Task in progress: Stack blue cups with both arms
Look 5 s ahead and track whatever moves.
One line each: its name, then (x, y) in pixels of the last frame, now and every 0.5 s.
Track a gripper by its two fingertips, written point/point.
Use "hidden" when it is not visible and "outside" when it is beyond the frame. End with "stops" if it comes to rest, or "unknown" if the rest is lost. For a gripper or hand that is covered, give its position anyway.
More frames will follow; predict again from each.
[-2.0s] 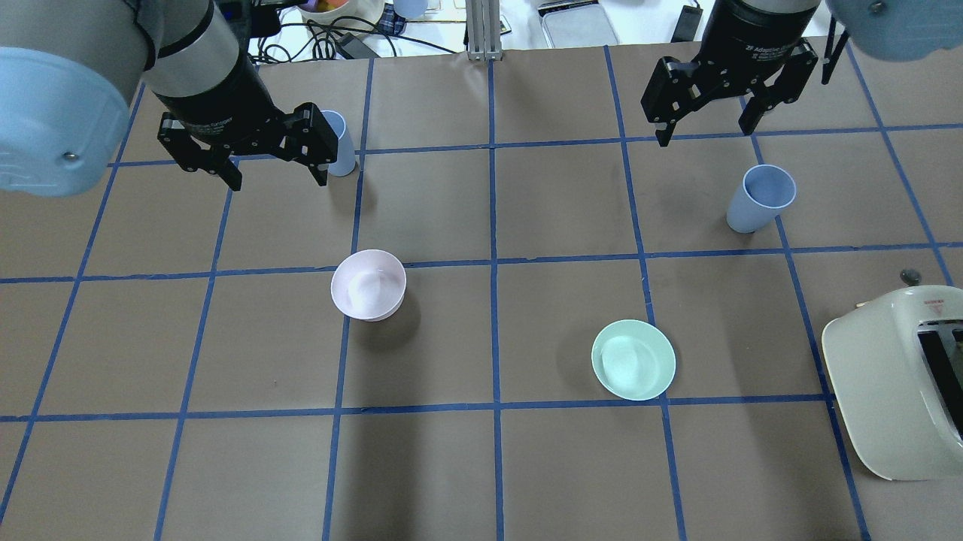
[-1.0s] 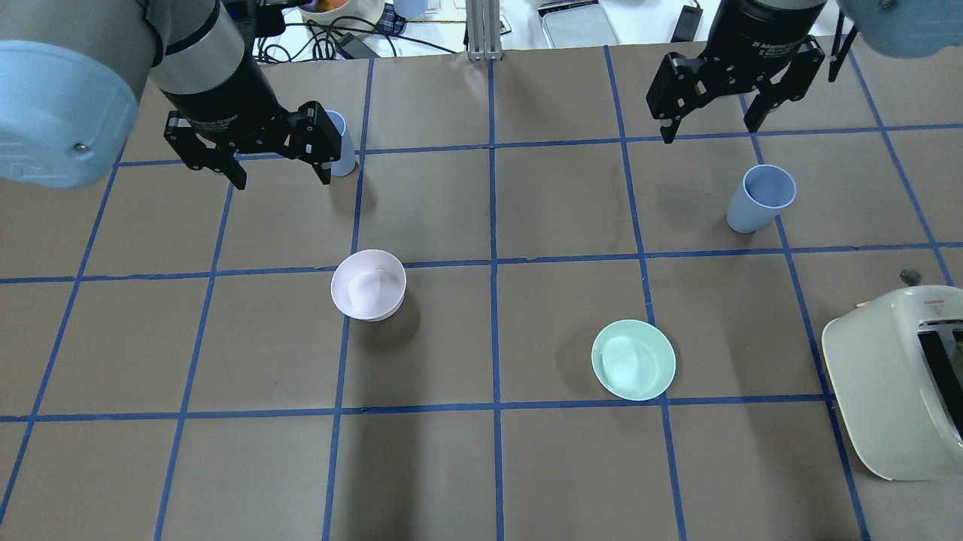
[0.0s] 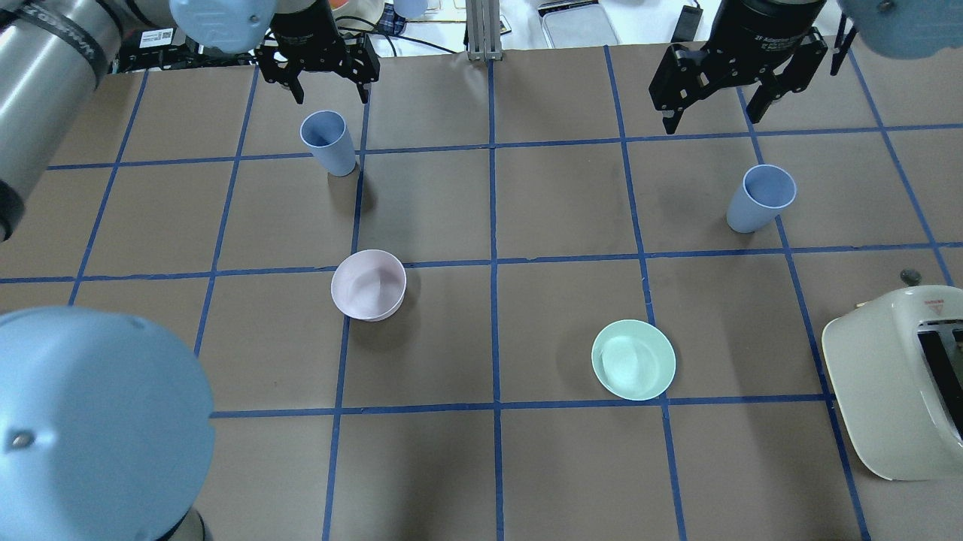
blue cup: (330, 143) (330, 143) (330, 143) (338, 136) (411, 130) (461, 181) (500, 223) stops
robot's left gripper: (301, 99)/(360, 98) (305, 115)/(356, 114) (321, 132)/(354, 132) (347, 122)/(349, 122) (426, 116)/(428, 115) (509, 175)/(511, 175) (518, 214)/(521, 214) (506, 217)/(526, 215) (449, 155)/(510, 148) (349, 120)/(420, 117) (280, 156)/(353, 154)
robot's right gripper: (670, 128)/(747, 119) (670, 128)/(747, 119) (670, 128)/(747, 119) (670, 129)/(747, 119) (670, 129)/(747, 120) (672, 130)/(749, 121) (674, 129)/(751, 121) (675, 129)/(752, 120) (688, 128)/(765, 120) (750, 132)/(819, 134) (770, 156)/(829, 158)

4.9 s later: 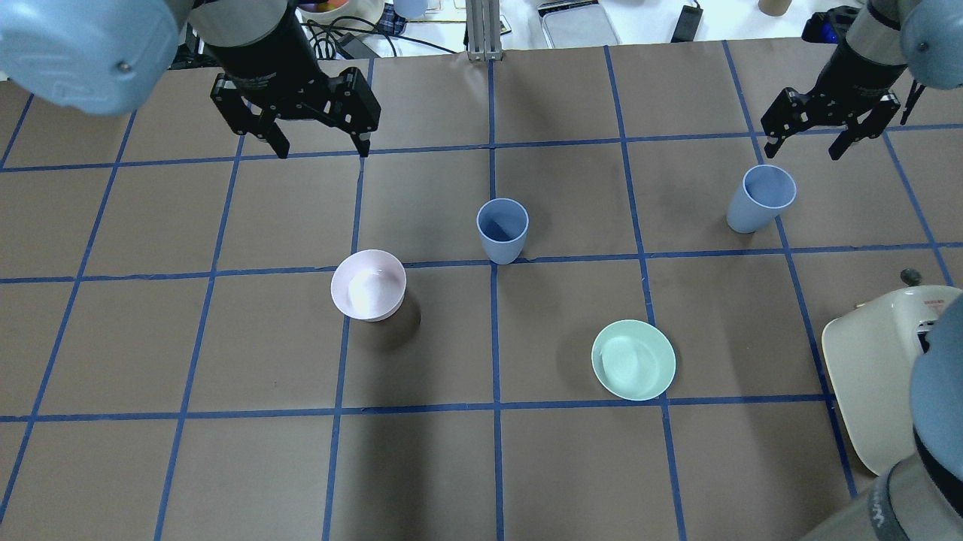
blue cup: (760, 198) (760, 198) (760, 198) (755, 192) (726, 168) (623, 150) (523, 170) (501, 187) (502, 198) (502, 209) (503, 212)
robot's left gripper: (291, 151)/(364, 150) (257, 156)/(330, 156) (246, 155)/(320, 156) (240, 155)/(316, 156) stops
robot's right gripper: (769, 152)/(829, 154) (763, 176)/(819, 177) (760, 196)/(801, 197) (777, 195)/(782, 195) (757, 168)/(760, 168) (644, 153)/(647, 153) (549, 173)/(552, 174) (527, 189)/(530, 189) (528, 198)/(531, 198) (526, 201)/(536, 203) (556, 131)/(606, 138)

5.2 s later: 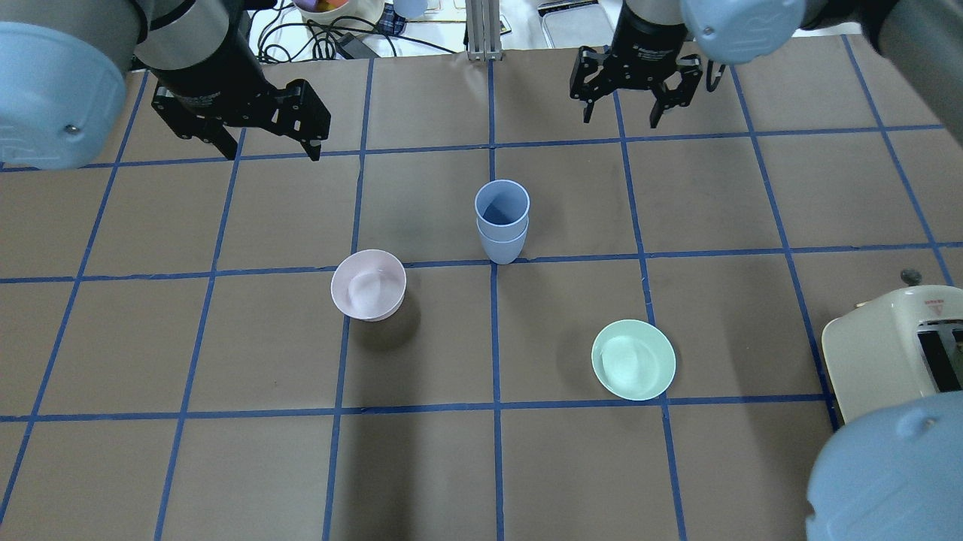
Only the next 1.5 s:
robot's right gripper: (591, 118)/(648, 123) (658, 131)/(733, 129) (676, 156)/(756, 152) (677, 155)/(757, 150)

